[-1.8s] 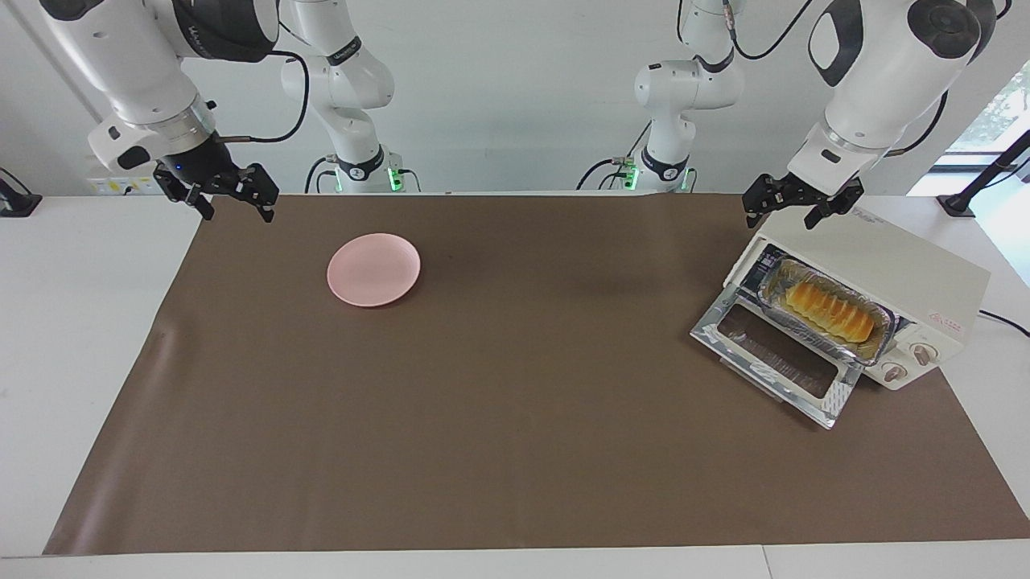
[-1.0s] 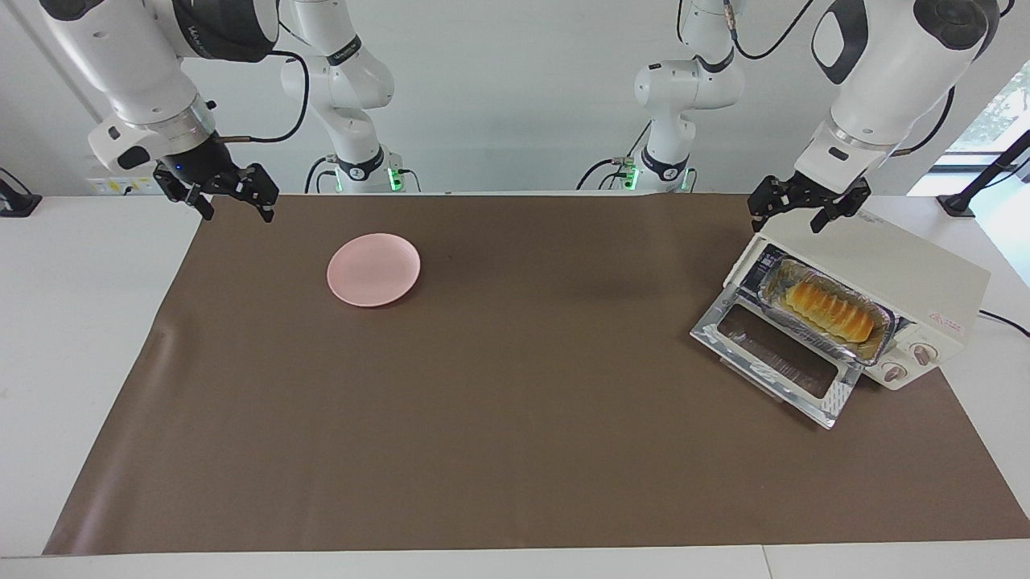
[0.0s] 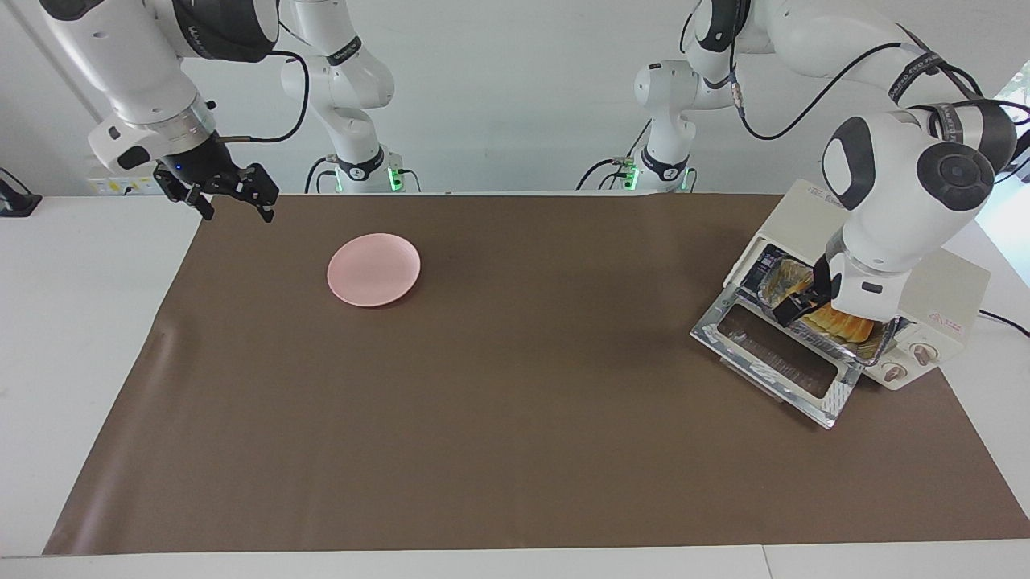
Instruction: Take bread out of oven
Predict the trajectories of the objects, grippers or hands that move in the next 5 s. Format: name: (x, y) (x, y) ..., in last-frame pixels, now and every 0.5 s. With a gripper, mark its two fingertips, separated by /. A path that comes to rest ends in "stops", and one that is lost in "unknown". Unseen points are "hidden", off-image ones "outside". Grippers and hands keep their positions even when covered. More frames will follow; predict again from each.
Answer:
foil tray: (827, 309) (827, 309) (827, 309) (827, 309) (826, 312) (824, 319) (754, 330) (668, 326) (630, 323) (584, 326) (550, 327)
golden ridged bread: (830, 312) (830, 312) (830, 312) (830, 312) (829, 314) (827, 320) (761, 337) (679, 333) (637, 330) (591, 332) (556, 335)
robot's left gripper: (787, 321)/(831, 298) (787, 346)/(811, 308) (782, 343)/(804, 307) (785, 352)/(805, 316) (792, 353)/(806, 328) (804, 345)/(806, 344) (730, 358)/(732, 356) (636, 348)/(638, 347) (587, 334)/(589, 333) (542, 323)/(544, 323) (513, 324)/(515, 324)

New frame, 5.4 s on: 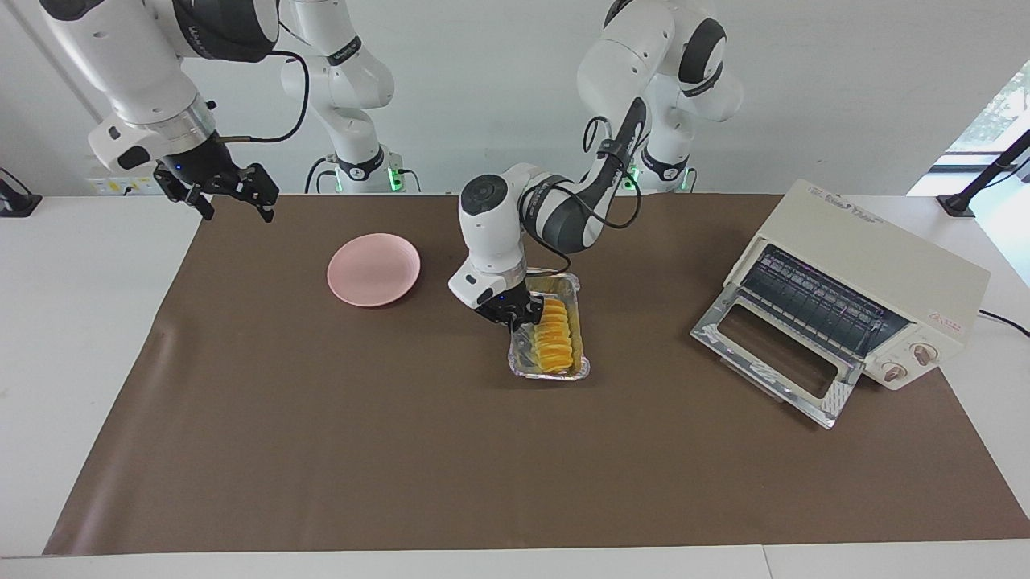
robot's left gripper: (512, 330)/(515, 330) (500, 333)/(512, 332) (508, 339)/(555, 331) (653, 294)/(710, 291) (720, 255)/(779, 254) (730, 219)/(784, 218) (735, 210)/(789, 208) (736, 213)/(789, 211) (736, 216)/(789, 214) (737, 216)/(790, 214) (743, 221)/(797, 219)
robot's right gripper: (211, 215)/(267, 218) (212, 215)/(267, 218) (212, 215)/(267, 218) (212, 215)/(267, 218) (212, 215)/(267, 218) (212, 215)/(267, 218) (212, 215)/(267, 218) (220, 216)/(276, 218) (339, 243)/(391, 243) (436, 269)/(483, 265) (457, 287)/(502, 284)

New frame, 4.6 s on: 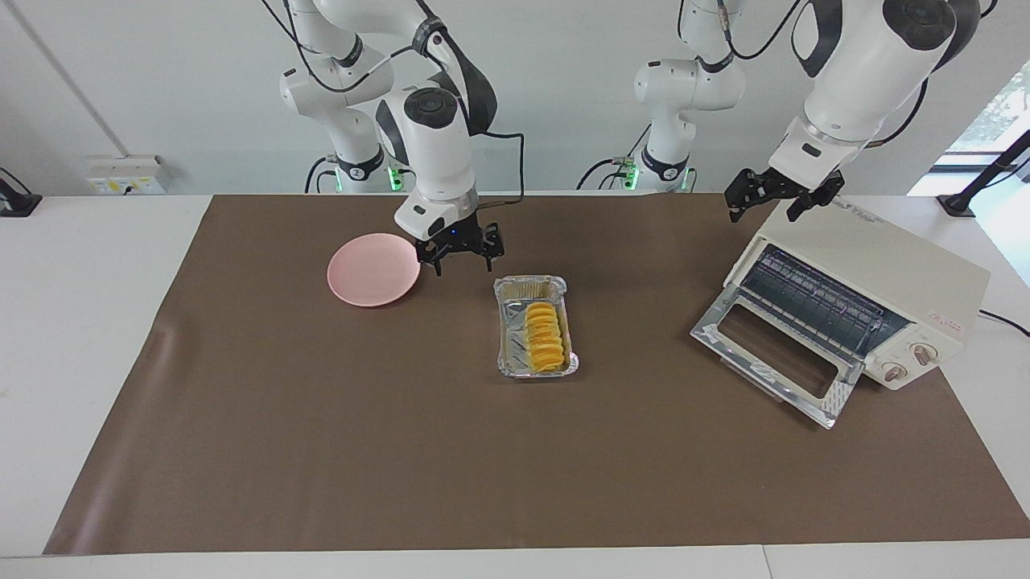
foil tray: (536, 326) (536, 326) (536, 326) (536, 326) (528, 334) (471, 348) (377, 357) (343, 355) stops
golden ridged bread: (546, 336) (546, 336) (546, 336) (546, 336) (535, 345) (481, 361) (392, 368) (359, 366) stops
robot's right gripper: (440, 273)/(487, 270) (458, 290)/(503, 288) (471, 311)/(514, 308) (473, 319)/(511, 317) (491, 320)/(494, 320) (445, 337)/(446, 337) (342, 340)/(342, 340) (312, 339)/(312, 338) (299, 342)/(316, 339) (313, 344)/(360, 336) (321, 358)/(366, 352)

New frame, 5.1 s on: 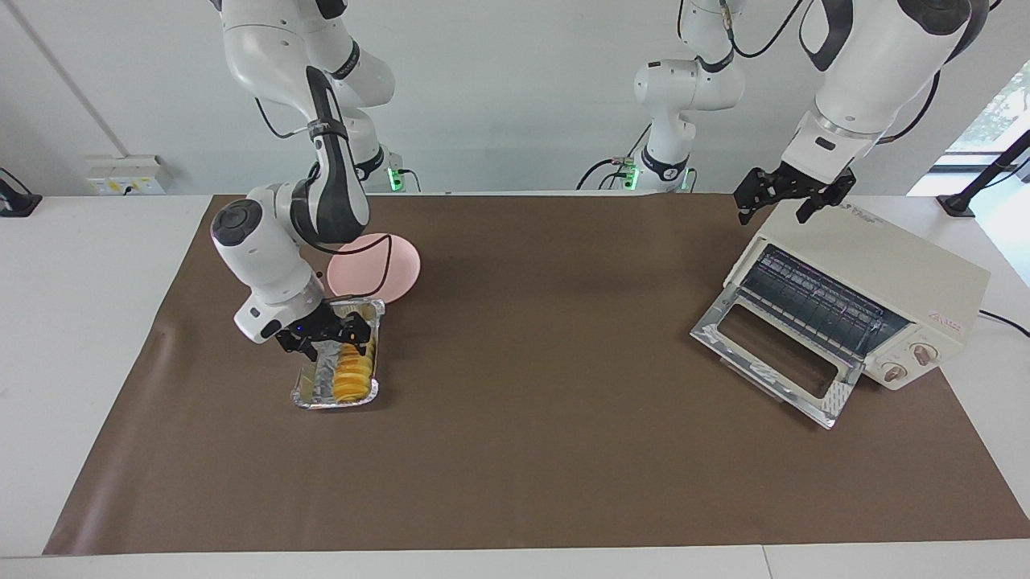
golden ridged bread: (354, 365) (354, 365) (352, 366) (348, 348) (349, 305) (366, 262) (373, 252) (372, 257) (370, 263) stops
robot's right gripper: (316, 358)/(361, 353) (324, 359)/(365, 354) (341, 360)/(358, 358) (341, 351)/(347, 350) (346, 281)/(350, 280) (372, 228)/(375, 228) (372, 239)/(375, 239) (371, 245)/(374, 245) (369, 253)/(372, 253) (351, 251)/(375, 251) (277, 211)/(325, 211)

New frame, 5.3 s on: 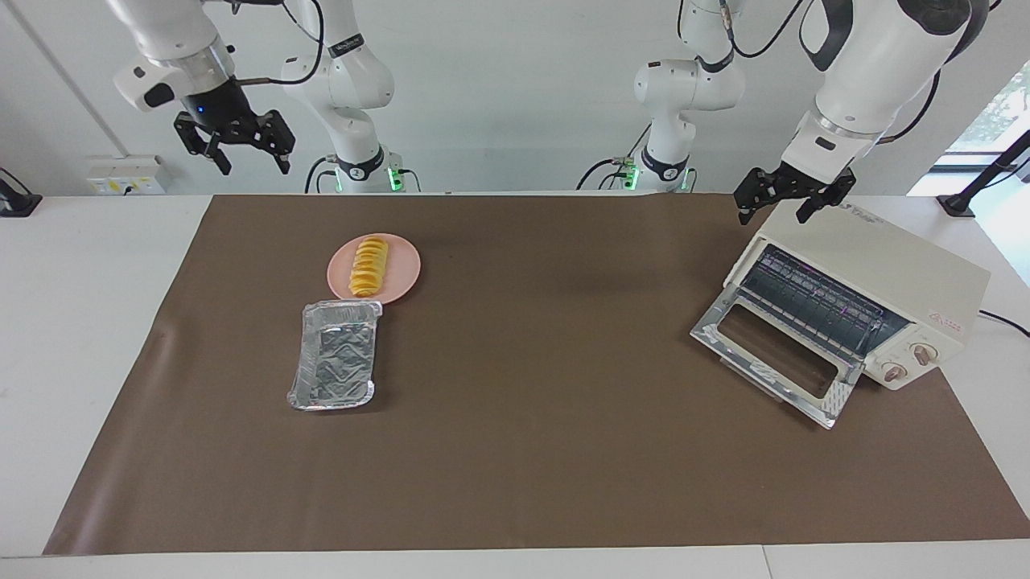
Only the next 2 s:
robot's right gripper: (229, 170)/(284, 170) (202, 179)/(261, 179) (200, 187)/(258, 188) (211, 204)/(267, 205) (208, 209)/(264, 210)

